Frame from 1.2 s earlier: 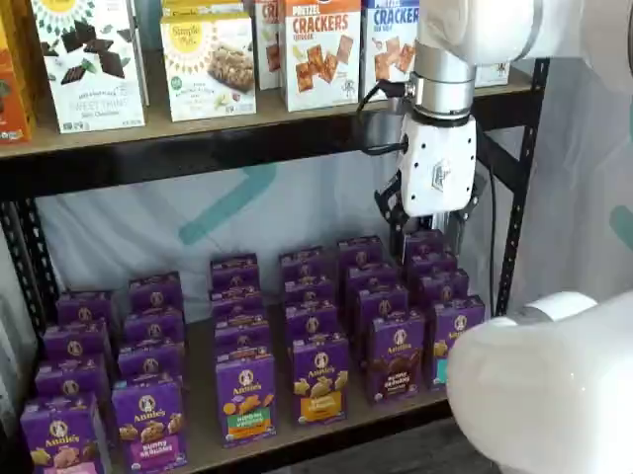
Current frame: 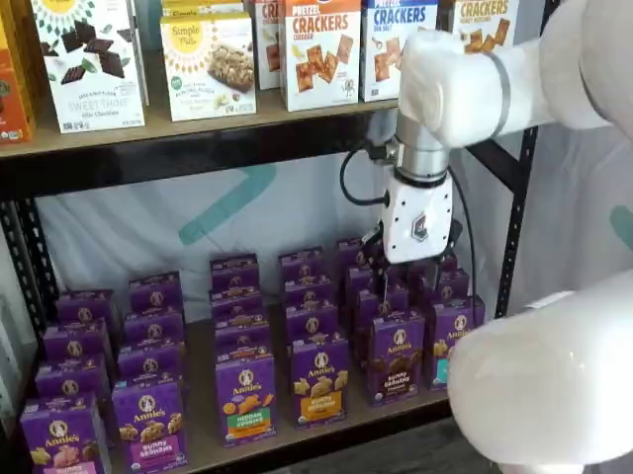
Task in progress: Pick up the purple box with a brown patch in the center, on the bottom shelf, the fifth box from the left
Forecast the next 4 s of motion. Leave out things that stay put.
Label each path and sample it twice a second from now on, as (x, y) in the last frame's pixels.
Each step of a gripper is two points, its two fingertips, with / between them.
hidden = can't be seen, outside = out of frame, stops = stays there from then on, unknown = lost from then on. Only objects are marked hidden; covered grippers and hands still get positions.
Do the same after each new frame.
white two-finger gripper: (383, 300)/(435, 291) (373, 310)/(422, 302) (367, 311)/(411, 303) (370, 311)/(413, 303) (375, 318)/(415, 310) (380, 327)/(419, 319) (383, 328)/(421, 320) (385, 324)/(421, 316) (389, 320)/(424, 312)

